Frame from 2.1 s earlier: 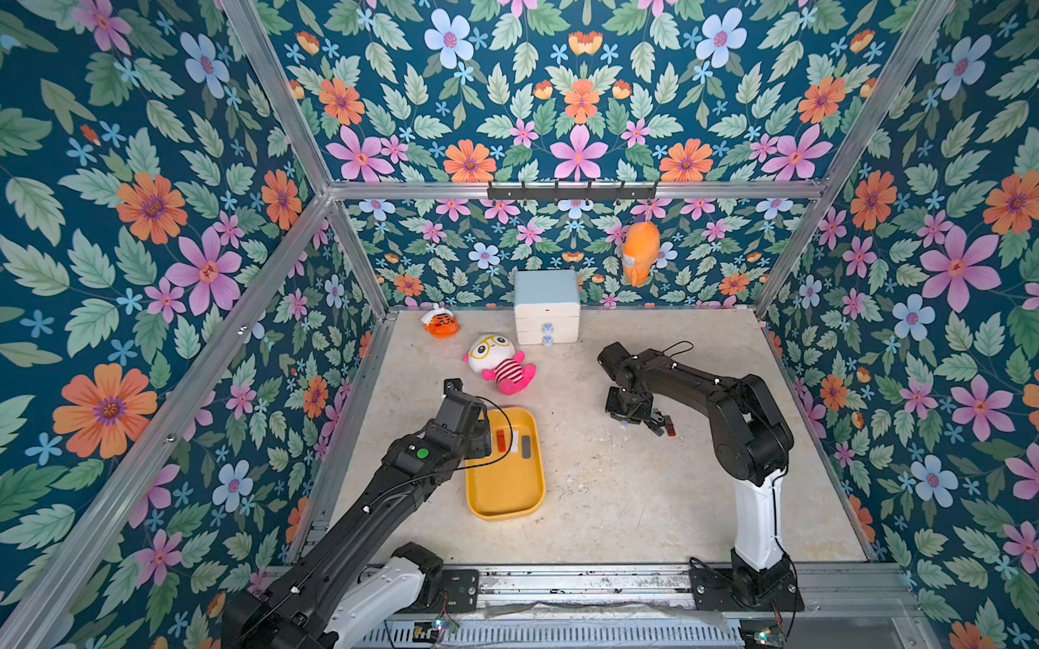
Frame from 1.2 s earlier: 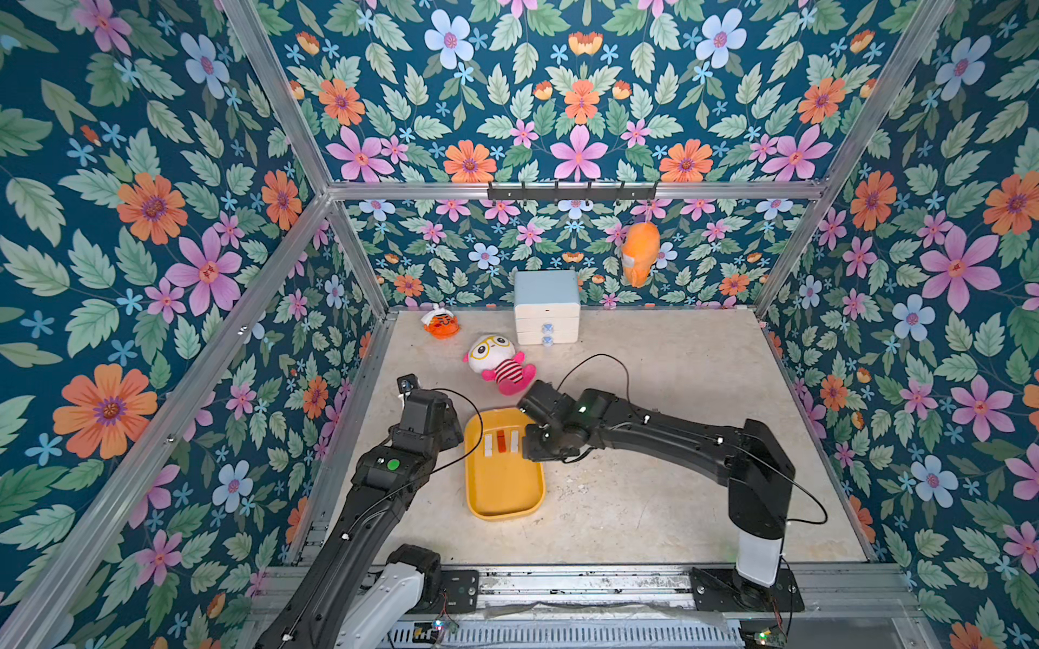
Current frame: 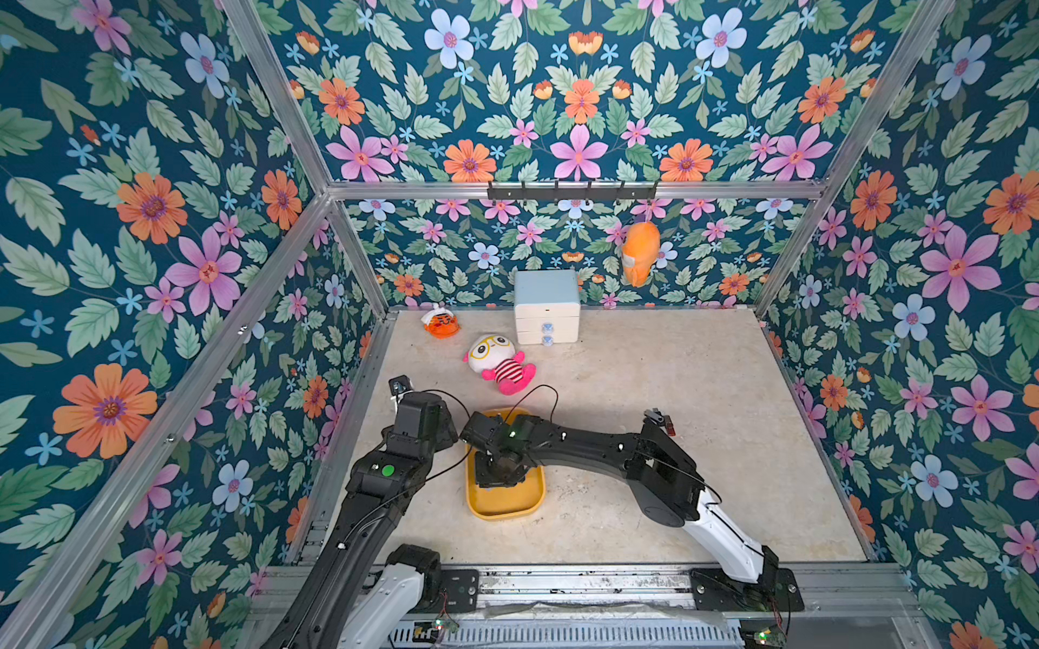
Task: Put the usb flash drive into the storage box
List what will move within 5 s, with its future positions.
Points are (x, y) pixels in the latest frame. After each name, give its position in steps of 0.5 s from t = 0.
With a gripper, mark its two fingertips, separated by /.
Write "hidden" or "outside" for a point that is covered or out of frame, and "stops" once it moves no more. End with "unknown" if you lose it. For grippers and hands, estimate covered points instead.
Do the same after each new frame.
robot's left gripper: (410, 428)/(444, 416) (431, 424)/(459, 417) (545, 419)/(572, 421) (620, 413)/(644, 412) (641, 420)/(663, 421) (639, 420)/(659, 423) (638, 422)/(653, 426) (637, 432)/(654, 438) (641, 437)/(661, 444) (652, 436)/(672, 442) (648, 439)/(658, 444)
robot's right gripper: (481, 480)/(495, 480) (561, 424)/(576, 427) (701, 441)/(714, 453) (712, 448)/(725, 462) stops

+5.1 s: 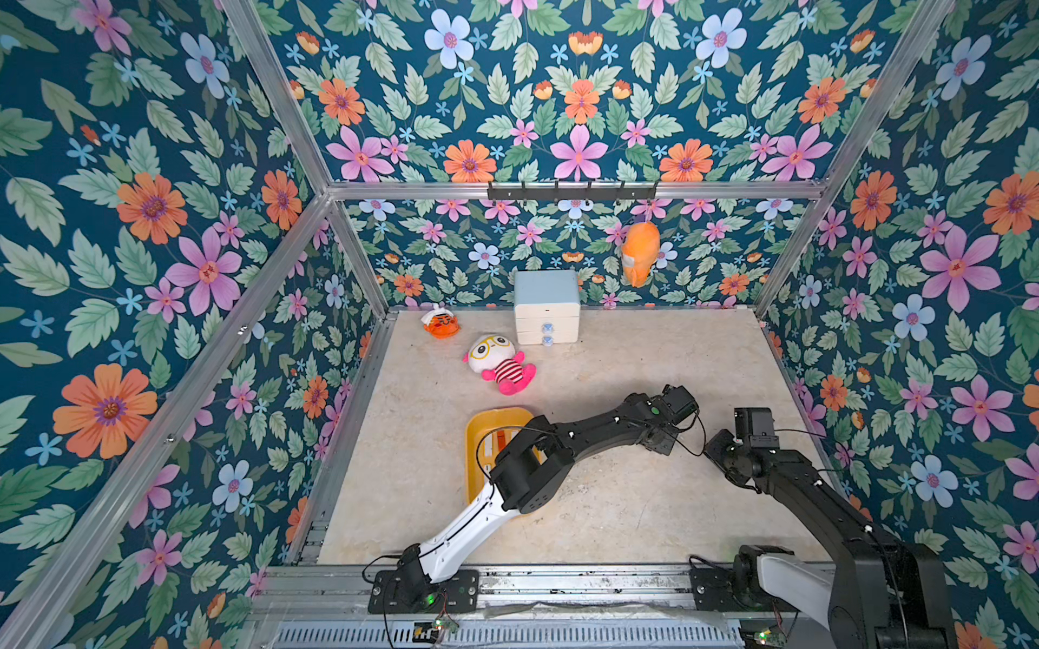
robot's left gripper: (646, 440)/(655, 445) (645, 443)/(651, 446) (639, 432)/(646, 435) (524, 443)/(531, 443) (503, 471)/(510, 471) (494, 470)/(511, 468) (496, 437)/(520, 435) (482, 451)/(507, 451) stops
robot's right gripper: (705, 446)/(719, 460) (705, 445)/(718, 459) (705, 445)/(718, 459) (705, 444)/(718, 458) (705, 443)/(718, 457) (704, 444)/(718, 457) (695, 434)/(710, 447) (672, 426)/(692, 436) (664, 430)/(683, 435) (663, 433)/(678, 435) (663, 433)/(674, 434)

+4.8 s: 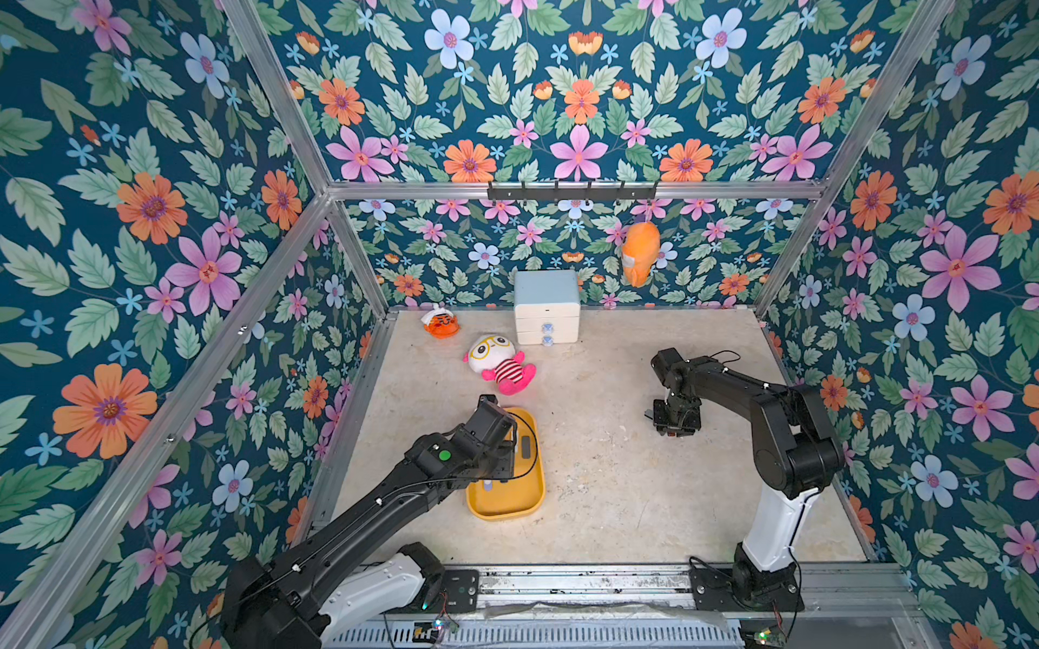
dark red usb flash drive: (669, 425) hidden hidden hidden hidden hidden hidden (519, 471) (519, 471) (519, 471) hidden
robot's left gripper: (487, 456)/(512, 457) (487, 455)/(511, 456) (472, 447)/(498, 445) (424, 439)/(451, 427) (427, 439)/(454, 427) (428, 440)/(455, 427) (429, 441)/(457, 429) (431, 440)/(459, 428) (506, 422)/(532, 418) (612, 423)/(641, 421) (638, 418)/(665, 416)
robot's right gripper: (662, 433)/(678, 435) (667, 431)/(674, 432) (648, 436)/(655, 437) (518, 477)/(526, 476) (510, 482)/(518, 482) (514, 480)/(521, 480) (515, 480)/(526, 478) (520, 451)/(533, 449) (667, 425)/(685, 436) (713, 443)/(734, 462) (717, 442)/(737, 462)

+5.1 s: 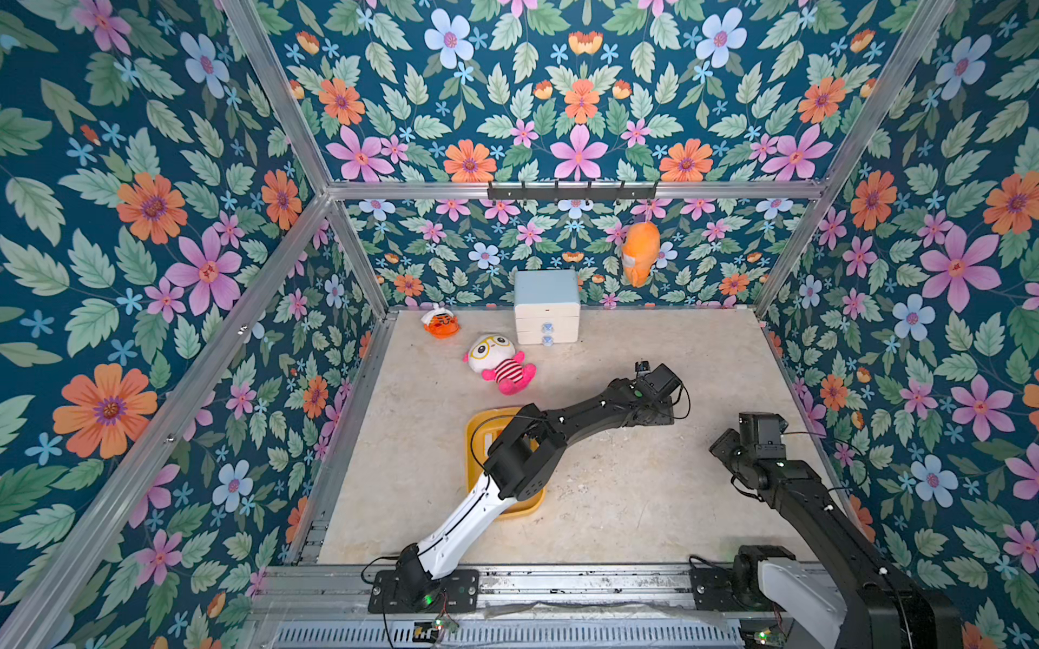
robot's left gripper: (641, 416)/(666, 415) (648, 413)/(665, 416) (648, 417)/(660, 422) (644, 427)/(650, 430) (607, 462)/(613, 464) (596, 463)/(617, 471) (591, 466)/(600, 470) (596, 456)/(602, 459) (522, 453)/(529, 453) (522, 475)/(529, 475) (525, 479)/(531, 478)

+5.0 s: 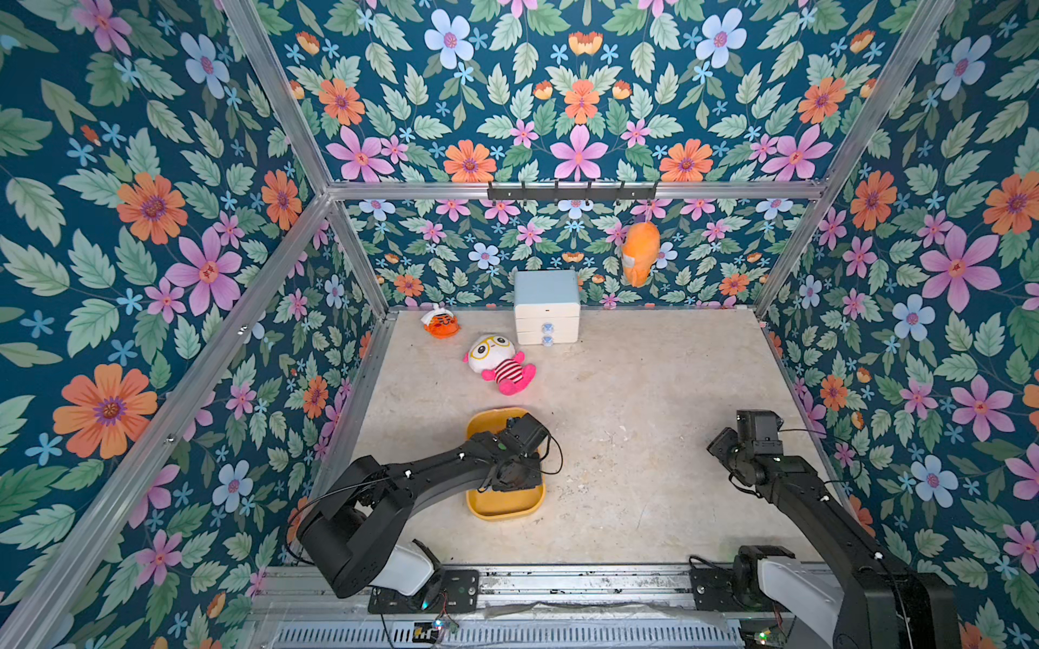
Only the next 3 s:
robot's left gripper: (524, 479)/(530, 478) (520, 471)/(539, 469) (459, 428)/(501, 419) (396, 436)/(436, 421) (401, 410)/(440, 400) (407, 395)/(445, 389) (407, 396)/(446, 389)
robot's right gripper: (714, 441)/(732, 459) (713, 441)/(732, 459) (712, 426)/(732, 444) (723, 423)/(761, 440) (717, 406)/(755, 419) (717, 391)/(756, 404) (717, 391)/(756, 405)

